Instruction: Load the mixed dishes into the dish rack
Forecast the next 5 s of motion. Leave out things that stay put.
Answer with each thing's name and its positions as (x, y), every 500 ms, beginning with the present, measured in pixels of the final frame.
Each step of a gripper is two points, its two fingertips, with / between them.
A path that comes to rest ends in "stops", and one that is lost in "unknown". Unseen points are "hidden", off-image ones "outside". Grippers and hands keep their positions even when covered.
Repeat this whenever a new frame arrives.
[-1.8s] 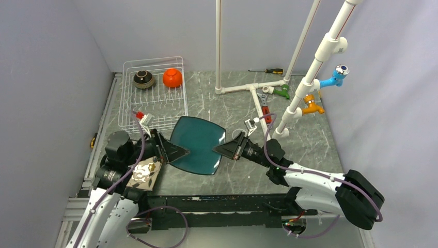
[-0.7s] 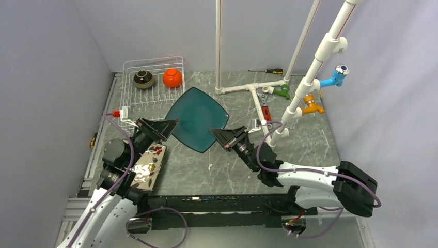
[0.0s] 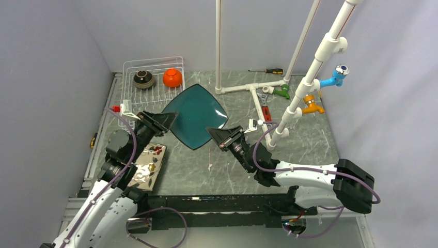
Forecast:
dark teal square plate: (196, 116) (196, 118) (194, 117) (187, 120) (171, 109) (151, 94) (133, 92) (115, 94) (118, 96) (122, 99) (124, 102)
robot's left gripper: (176, 113)/(179, 112) (183, 118)/(186, 117) (186, 117)/(186, 117) (177, 122)/(179, 122) (162, 110)/(164, 110) (142, 94)/(145, 94) (118, 94)/(120, 93) (105, 98)/(108, 97) (111, 98)/(113, 97) (115, 101)/(117, 100) (118, 103)/(121, 102)
robot's right gripper: (206, 128)/(207, 129) (206, 129)/(207, 130) (206, 129)/(207, 130) (201, 129)/(208, 133) (201, 129)/(210, 135) (211, 130)/(221, 135) (212, 138)/(223, 141) (220, 138)/(230, 141) stops

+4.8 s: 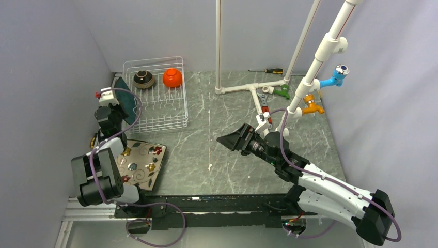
robot's left gripper: (117, 103)/(120, 102) (121, 105)/(123, 104) (114, 104)/(124, 101) (101, 100)/(121, 93) (90, 84)/(109, 78) (99, 91)/(115, 89) (101, 87)/(119, 82) (113, 94)/(124, 92) (120, 96)/(120, 96) (118, 96)/(118, 96) (114, 96)/(114, 96)
robot's right gripper: (218, 138)/(228, 142) (218, 138)/(228, 142) (218, 138)/(228, 142) (218, 139)/(227, 142) (216, 142)/(227, 143) (224, 142)/(234, 139) stops

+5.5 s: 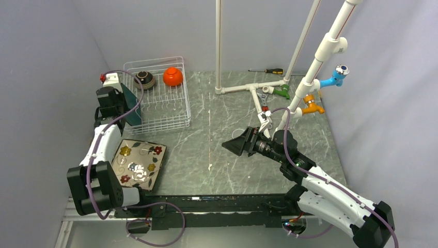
robot's left gripper: (120, 101)/(120, 101) (120, 97)/(120, 97) (121, 97)/(121, 97) (118, 96)/(123, 95) (111, 97)/(127, 95) (100, 97)/(122, 91) (135, 89)/(157, 91) (147, 97)/(169, 103) (151, 97)/(173, 105) stops
robot's right gripper: (223, 143)/(232, 142) (222, 144)/(232, 143) (221, 143)/(231, 142) (222, 143)/(231, 143) (221, 143)/(231, 143) (221, 143)/(231, 143) (189, 151)/(202, 149) (171, 159)/(182, 161) (162, 150)/(170, 154) (159, 147)/(165, 150) (158, 149)/(161, 151)

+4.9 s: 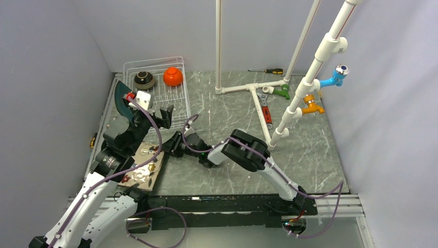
beige square floral plate: (137, 164) (137, 164) (137, 164) (137, 163) (139, 162) (143, 162) (146, 162) (150, 165) (151, 162) (149, 163) (146, 164)
robot's left gripper: (149, 97)/(172, 105) (150, 97)/(173, 105) (146, 97)/(170, 105) (139, 97)/(164, 103) (137, 97)/(162, 103) (137, 97)/(162, 103) (137, 97)/(162, 103) (138, 97)/(162, 103) stops
robot's right gripper: (158, 148)/(162, 151) (159, 149)/(159, 150) (160, 149)/(161, 150) (161, 149)/(162, 150) (162, 147)/(162, 148) (167, 148)/(168, 148) (170, 143)/(170, 144) (172, 149)/(173, 150) (171, 145)/(174, 147) (166, 147)/(174, 152) (164, 153)/(174, 158)

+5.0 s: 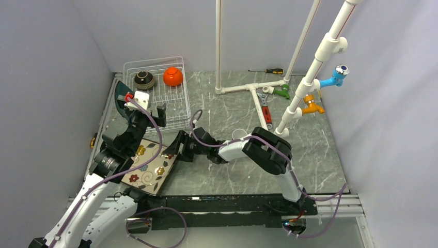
beige square floral plate: (146, 164) (146, 164) (146, 164) (148, 164) (151, 163) (155, 161) (169, 158) (191, 147) (202, 137) (204, 135) (204, 133)
robot's left gripper: (141, 97)/(165, 103) (141, 97)/(165, 103) (141, 97)/(165, 103) (142, 97)/(166, 104) (143, 97)/(166, 104) (144, 98)/(167, 105) (143, 98)/(167, 105) (141, 107)/(165, 110) (154, 126)/(172, 127) (165, 139)/(179, 137) (186, 140)/(192, 136)
robot's right gripper: (164, 153)/(174, 158) (161, 161)/(168, 165) (163, 162)/(165, 164) (165, 161)/(166, 162) (168, 160)/(169, 161) (171, 161)/(172, 161) (188, 156)/(188, 157) (209, 148)/(210, 149) (221, 139)/(221, 140) (223, 136)/(223, 137) (223, 135)/(223, 136)

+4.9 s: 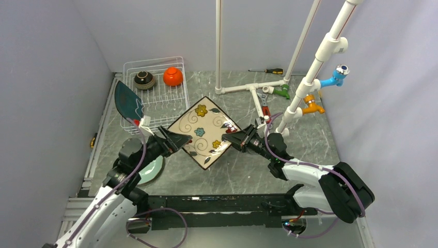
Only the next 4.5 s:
beige square floral plate: (204, 133) (203, 132) (201, 133) (190, 129) (170, 119) (152, 104) (125, 85) (124, 86) (127, 92) (131, 95)
robot's left gripper: (183, 141)/(191, 136) (190, 133)/(193, 131) (189, 131)/(189, 131) (181, 132)/(182, 131) (158, 125)/(160, 124) (148, 100)/(151, 100) (114, 85)/(116, 84) (120, 93)/(122, 92) (120, 95)/(122, 95) (123, 98)/(126, 98)
robot's right gripper: (223, 135)/(223, 136) (221, 134)/(221, 135) (220, 134)/(220, 135) (211, 131)/(214, 138) (204, 134)/(207, 141) (204, 136)/(207, 143) (204, 140)/(207, 147) stops

